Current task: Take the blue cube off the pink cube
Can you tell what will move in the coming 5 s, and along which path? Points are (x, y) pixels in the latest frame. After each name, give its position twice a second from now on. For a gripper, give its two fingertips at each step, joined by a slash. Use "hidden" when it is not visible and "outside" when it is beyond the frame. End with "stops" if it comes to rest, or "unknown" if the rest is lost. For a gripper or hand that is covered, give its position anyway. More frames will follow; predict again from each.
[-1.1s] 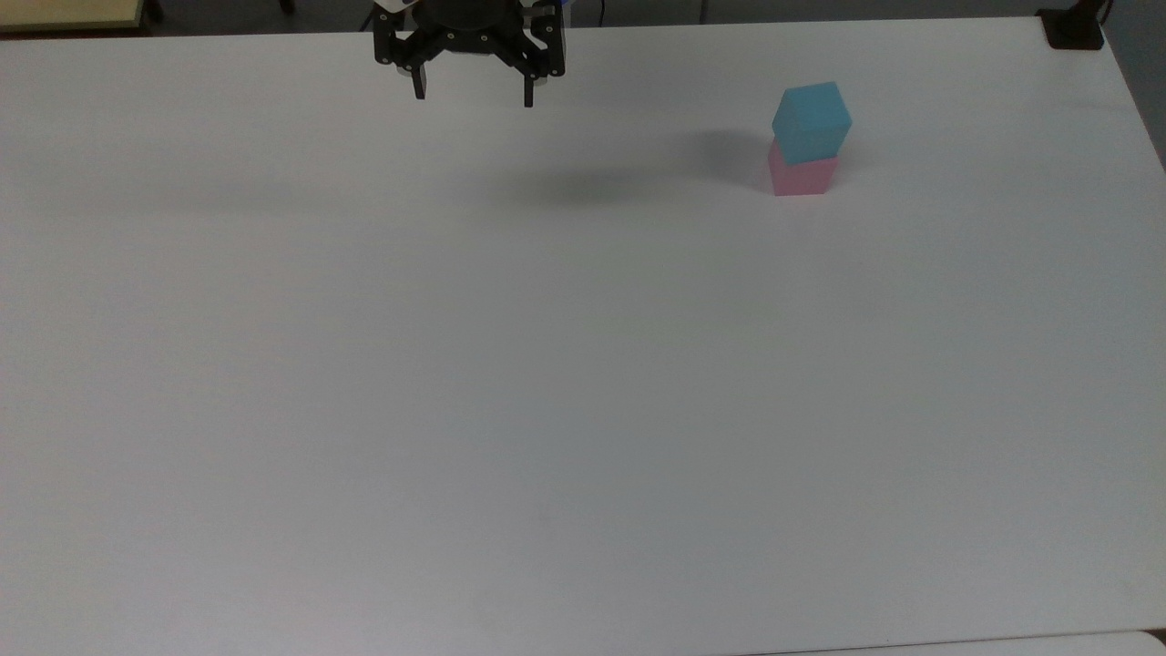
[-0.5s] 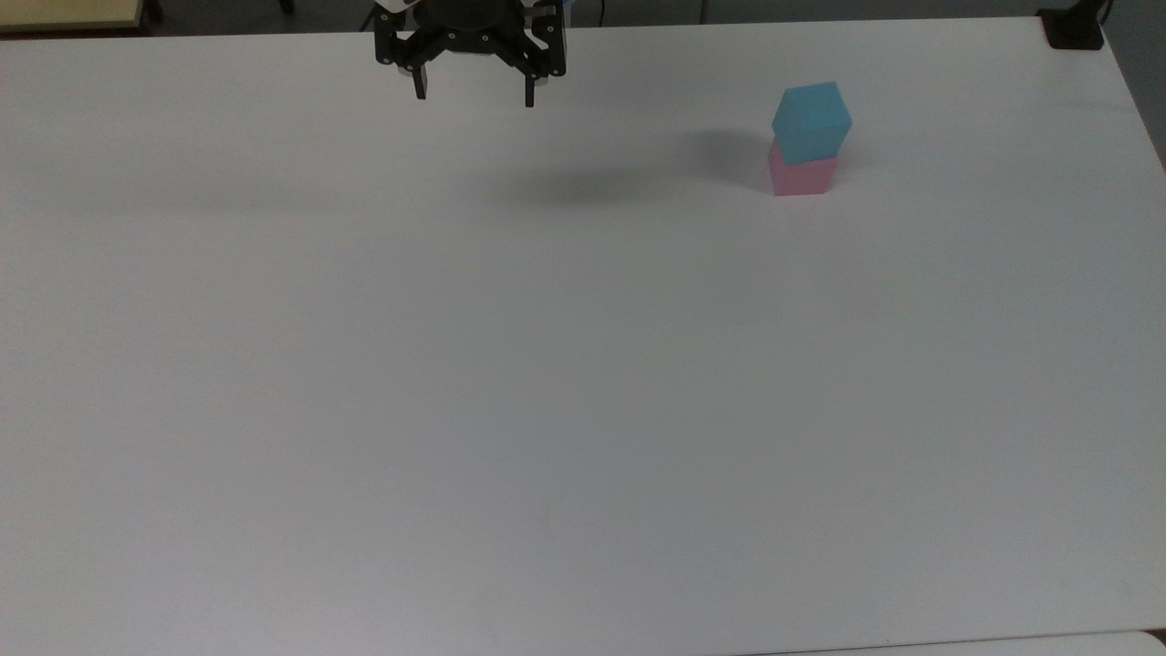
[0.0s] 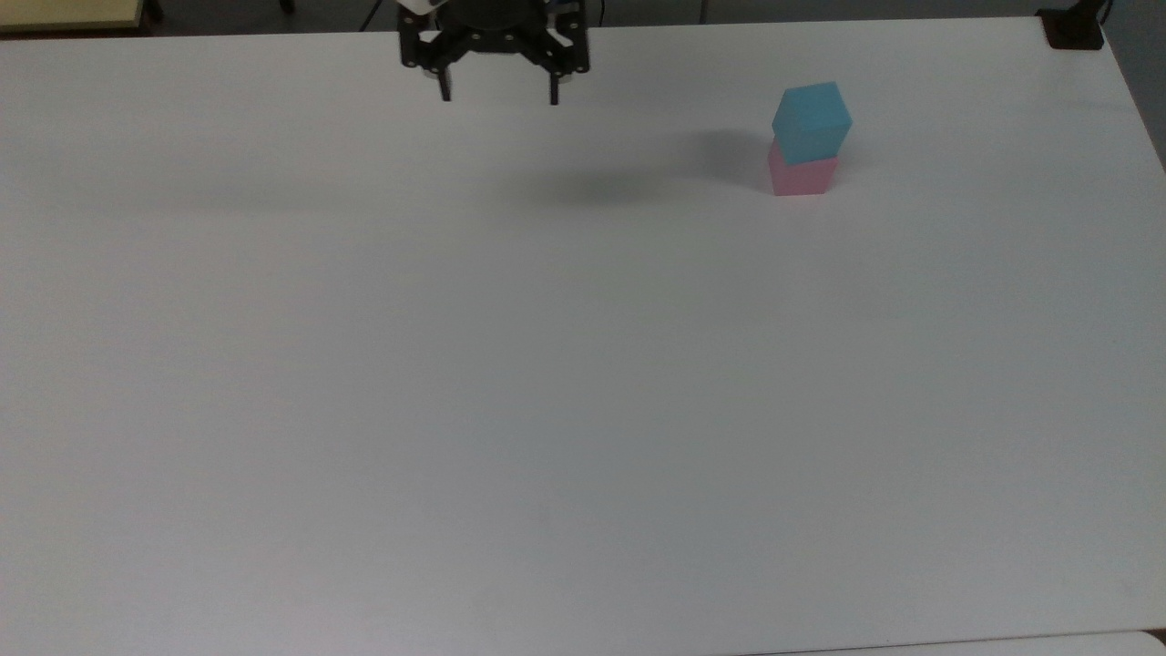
blue cube: (811, 122) (811, 122) (811, 122) (813, 123) (802, 125) (717, 141) (604, 155) (543, 151) (541, 164) (537, 175) (537, 175)
black two-finger gripper: (446, 100)/(554, 104) (643, 75)/(743, 64) (758, 92)/(842, 79) (775, 118)/(849, 103) (770, 131)/(835, 115) (687, 146)/(752, 133) (574, 159)/(637, 151) (512, 154)/(572, 149) (512, 165)/(570, 160) (503, 173)/(574, 168) (479, 148)/(574, 145)

